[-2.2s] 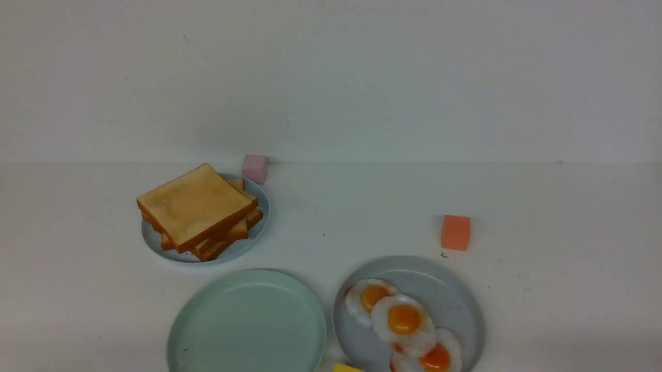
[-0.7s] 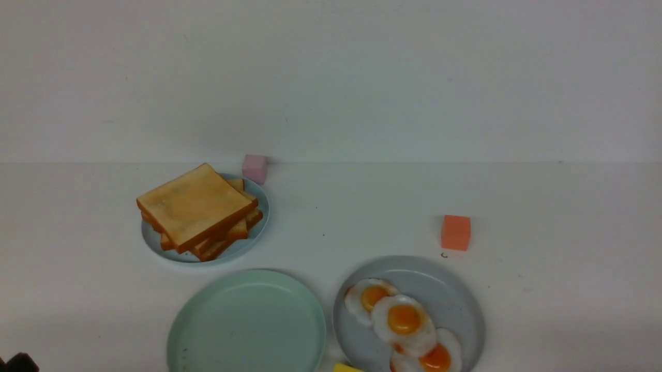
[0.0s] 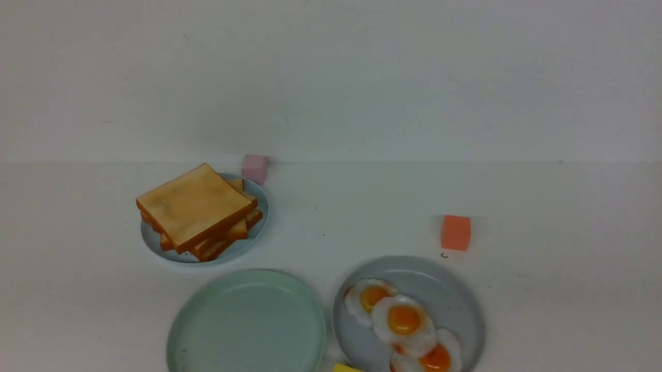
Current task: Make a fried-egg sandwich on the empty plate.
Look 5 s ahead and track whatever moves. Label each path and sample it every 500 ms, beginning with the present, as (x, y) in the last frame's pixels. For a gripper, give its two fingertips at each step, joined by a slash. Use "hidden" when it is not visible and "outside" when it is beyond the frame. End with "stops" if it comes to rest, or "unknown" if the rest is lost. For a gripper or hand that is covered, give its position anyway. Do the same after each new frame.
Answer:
toast slice: (197, 206) (197, 206) (197, 206) (197, 206) (198, 196) (199, 186) (203, 190) (222, 245) (241, 301) (252, 334) (252, 334)
robot's left gripper: outside outside (88, 244)/(110, 227) (126, 237)/(147, 214) (163, 243)/(189, 216) (171, 231)/(177, 225) (177, 211)/(182, 208) (210, 323)/(216, 321) (188, 343)/(225, 333) (260, 302)/(290, 313) (290, 316)/(290, 316)
robot's right gripper: outside outside (658, 272)/outside (515, 355)/(542, 351) (510, 351)/(538, 347) (509, 355)/(537, 352) (511, 359)/(539, 355) (521, 363)/(550, 356) (485, 297)/(518, 293) (441, 297)/(468, 293) (407, 314)/(429, 315)

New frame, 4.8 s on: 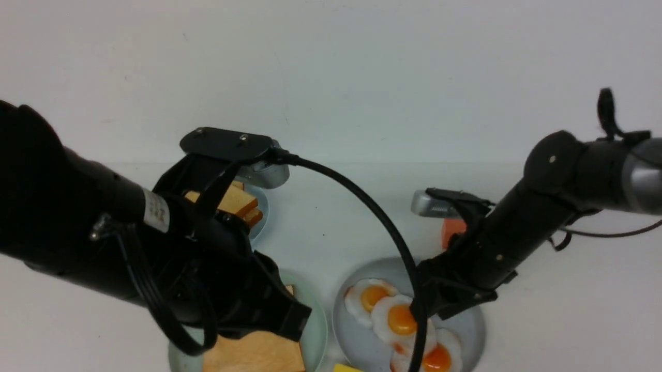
fried egg: (403, 324) (403, 324) (402, 326) (395, 302) (356, 264) (246, 319) (252, 328) stops
toast slice: (200, 211) (200, 211) (200, 211) (200, 211) (200, 211) (200, 211) (200, 211) (200, 211) (200, 211) (200, 205) (202, 191)
robot's left gripper: (291, 314)/(291, 314) (290, 316)/(290, 316) (290, 316)/(290, 316) (267, 309)/(267, 309) (98, 344)/(98, 344) outside (101, 304)/(103, 304) (93, 193)/(94, 192) (143, 233)/(159, 219) (170, 232)/(186, 214) (176, 214)/(178, 212)
robot's right gripper: (413, 316)/(435, 314) (416, 305)/(436, 307) (410, 309)/(425, 311) (417, 319)/(422, 321) (366, 238)/(369, 239) (266, 304)/(269, 302) (276, 264)/(304, 251) (415, 138)/(461, 117) (447, 286)/(486, 252) (443, 288)/(482, 254) (442, 293)/(482, 260)

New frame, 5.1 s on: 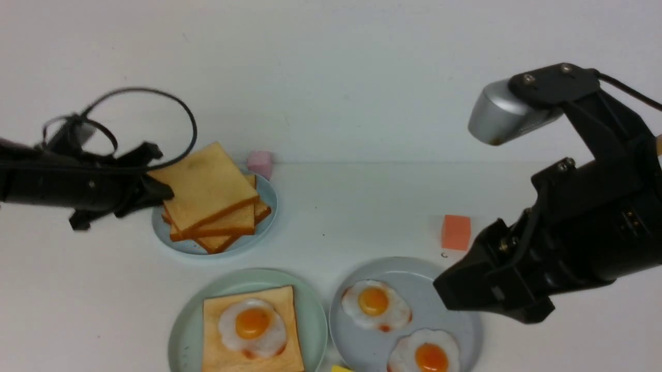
toast slice: (203, 188) (239, 261) (253, 317) (252, 320) stops
robot's left gripper: (168, 194)/(170, 192) (213, 288)/(216, 287) (207, 326)/(214, 323) (162, 295)/(208, 276) outside outside outside outside stops
robot's right gripper: (442, 294)/(482, 261) (438, 301)/(478, 269) (437, 300)/(477, 269) (472, 271)/(472, 271) (561, 352)/(561, 352) (577, 332)/(578, 331) (577, 332)/(579, 330) (576, 334)/(579, 330) (575, 335)/(580, 330) (642, 342)/(649, 337) outside

